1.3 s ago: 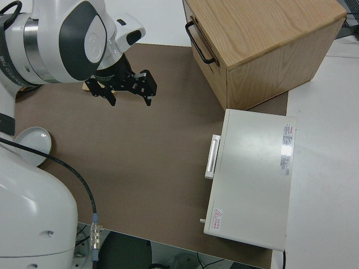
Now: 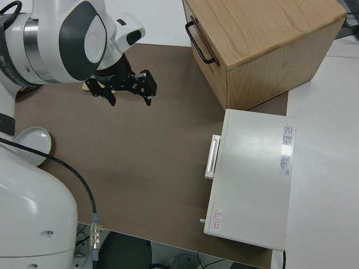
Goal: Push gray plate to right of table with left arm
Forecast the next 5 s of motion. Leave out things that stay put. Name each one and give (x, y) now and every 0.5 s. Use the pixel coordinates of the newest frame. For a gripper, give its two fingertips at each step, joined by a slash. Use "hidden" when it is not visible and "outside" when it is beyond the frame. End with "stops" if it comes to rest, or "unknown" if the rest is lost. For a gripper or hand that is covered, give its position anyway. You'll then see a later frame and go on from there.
gray plate: (33, 147) (33, 147) (33, 147) (33, 147) (34, 148) (39, 149) (50, 151) (66, 153) (81, 155) (94, 158) (105, 158)
left gripper: outside outside outside (21, 147)/(19, 149) (21, 147)/(19, 149) (26, 147)/(24, 149) (37, 149)/(35, 151) (52, 150)/(50, 152) (65, 153)/(63, 154) (78, 155)/(76, 157) (89, 157)/(87, 157)

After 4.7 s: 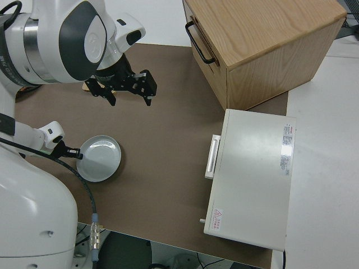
gray plate: (99, 159) (109, 158) (118, 158) stops
left gripper: (82, 156)/(80, 157) (92, 157)/(90, 156) (102, 157)/(100, 155) (106, 157)/(104, 154) (110, 156)/(107, 153) (104, 152)/(101, 148) (90, 145)/(89, 140) (68, 137)/(67, 132) (42, 129)/(41, 123) outside outside

